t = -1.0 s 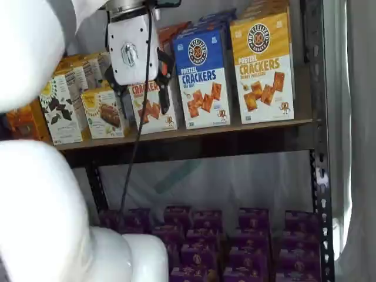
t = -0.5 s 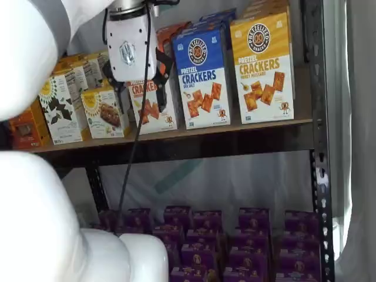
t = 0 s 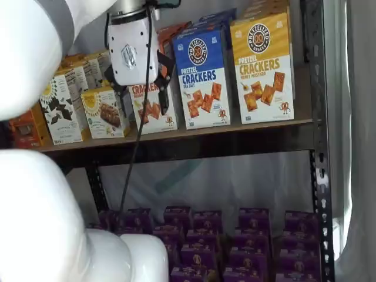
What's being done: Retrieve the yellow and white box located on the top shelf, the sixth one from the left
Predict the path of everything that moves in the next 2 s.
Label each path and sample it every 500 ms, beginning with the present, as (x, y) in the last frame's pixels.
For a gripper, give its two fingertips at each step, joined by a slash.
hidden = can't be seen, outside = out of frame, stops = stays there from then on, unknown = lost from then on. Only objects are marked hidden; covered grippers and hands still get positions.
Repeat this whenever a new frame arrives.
gripper: (130, 113)/(163, 111) (145, 109)/(178, 104) (167, 89)/(200, 82) (185, 70)/(218, 62) (199, 55)/(234, 46)

